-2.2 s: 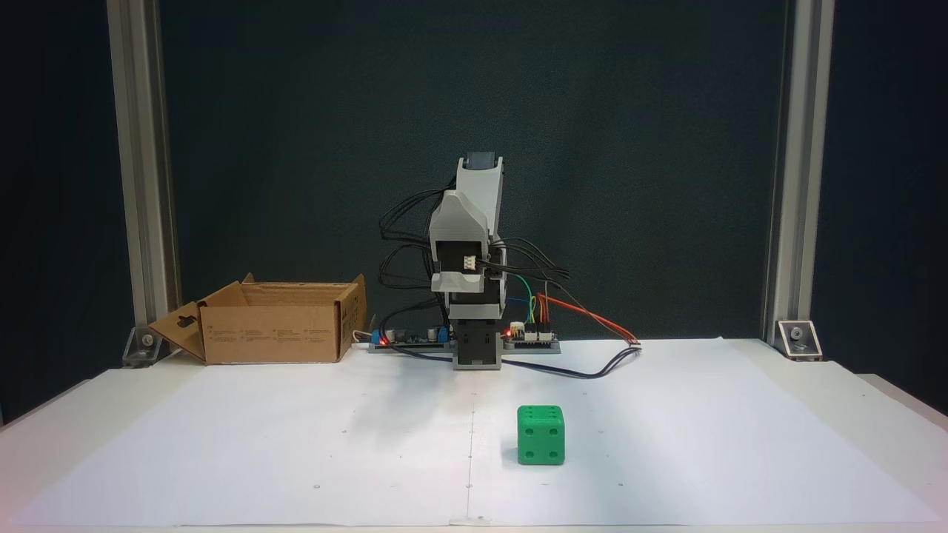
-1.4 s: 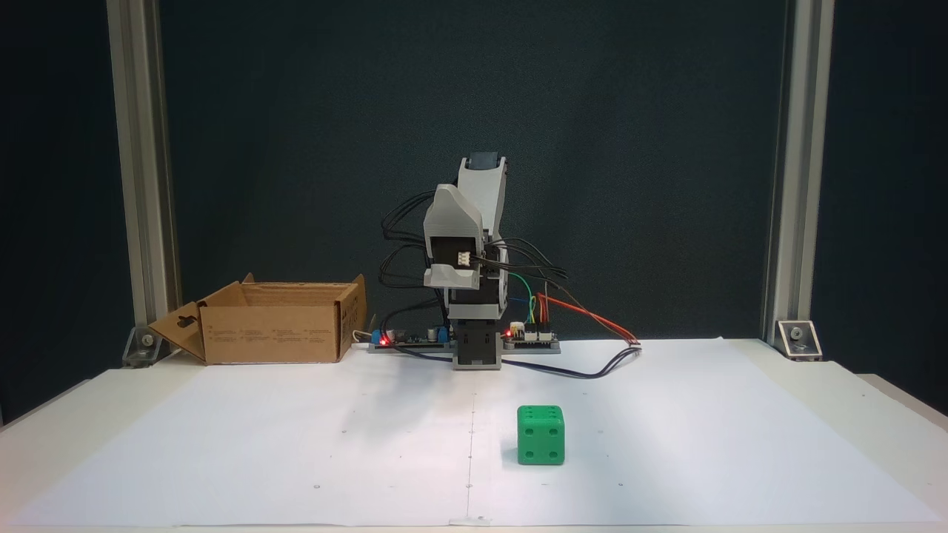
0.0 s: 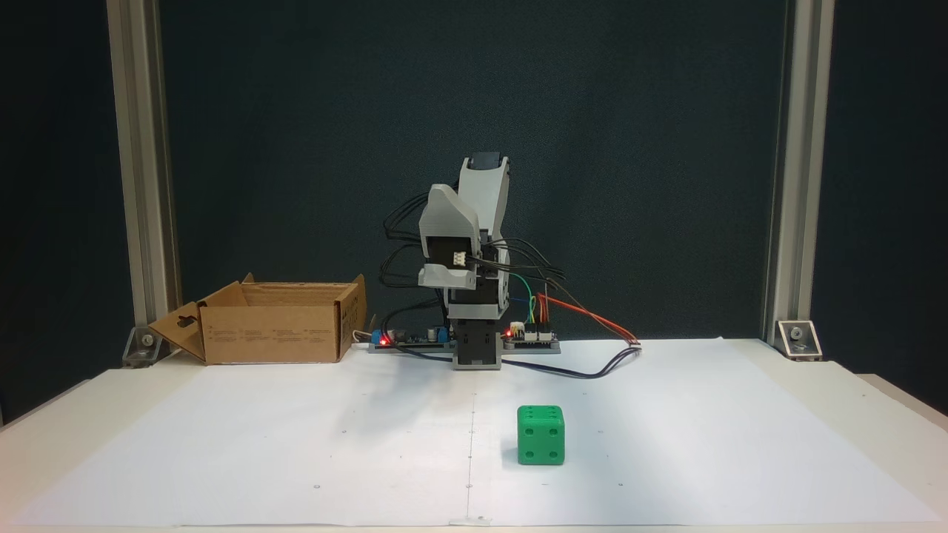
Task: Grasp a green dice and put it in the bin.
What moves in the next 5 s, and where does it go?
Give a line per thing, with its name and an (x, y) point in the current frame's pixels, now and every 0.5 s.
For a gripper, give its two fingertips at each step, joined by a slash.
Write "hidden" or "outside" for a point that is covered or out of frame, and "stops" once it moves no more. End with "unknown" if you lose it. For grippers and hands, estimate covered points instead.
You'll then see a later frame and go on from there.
gripper: (455, 159)/(448, 212) (441, 202)/(437, 264) (449, 143)/(449, 214) (494, 105)/(503, 169) (550, 222)/(549, 253) (557, 298)/(558, 311) (562, 303)/(564, 318) (562, 370)/(564, 368) (565, 417)/(565, 408) (566, 444)/(566, 431) (570, 469)/(569, 452)

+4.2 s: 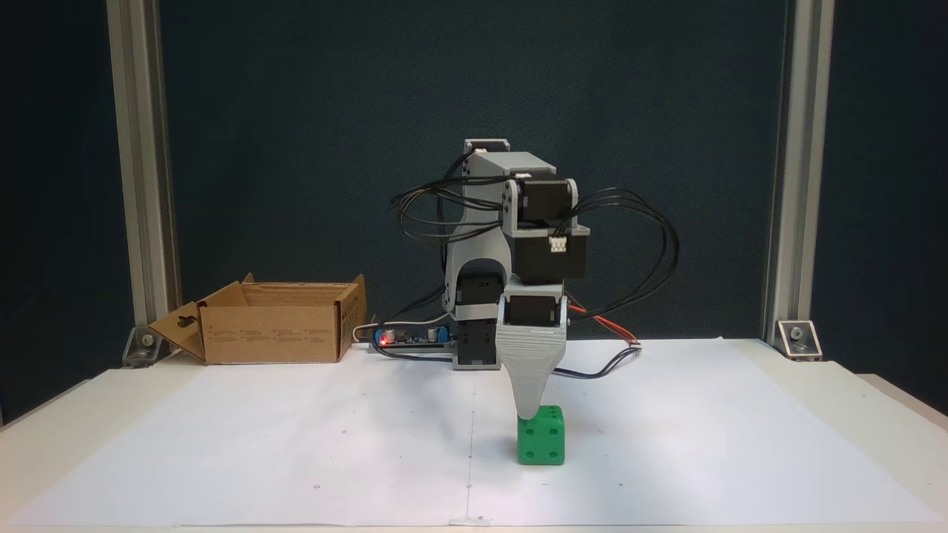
green dice: (541, 435) (541, 435) (541, 435) (541, 435) (541, 435) (541, 435) (497, 343) (423, 258) (323, 244) (287, 280) hidden
gripper: (563, 434)/(564, 423) (567, 455)/(566, 439) (571, 478)/(569, 459) (576, 494)/(574, 478) (574, 498)/(573, 483) (572, 502)/(570, 486) (535, 468)/(539, 461) (414, 224)/(428, 246) (249, 198)/(269, 219) (223, 271)/(244, 284) (217, 269)/(251, 289)

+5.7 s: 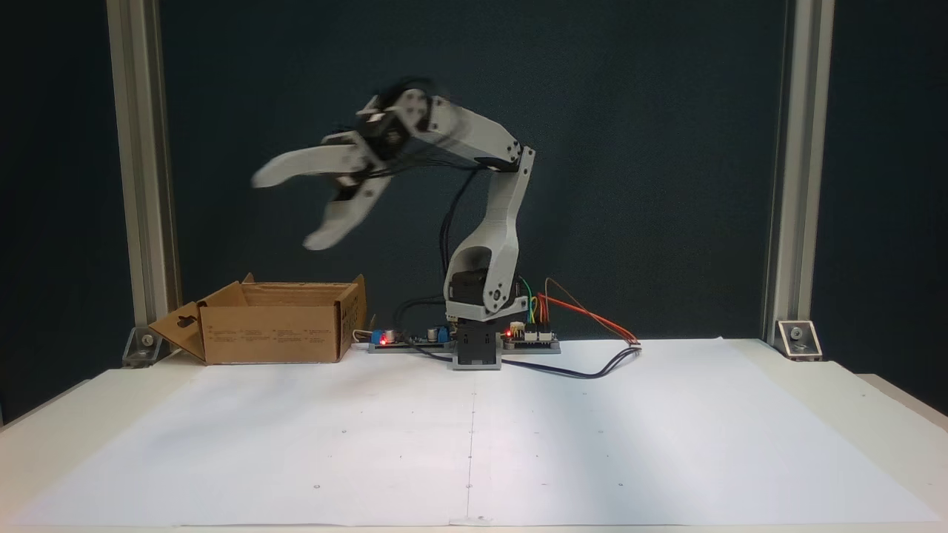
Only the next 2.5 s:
gripper: (228, 128)/(261, 189) (464, 174)/(470, 240) (478, 238)/(482, 299) (477, 194)/(480, 255) (479, 154)/(479, 205) (479, 154)/(479, 205)

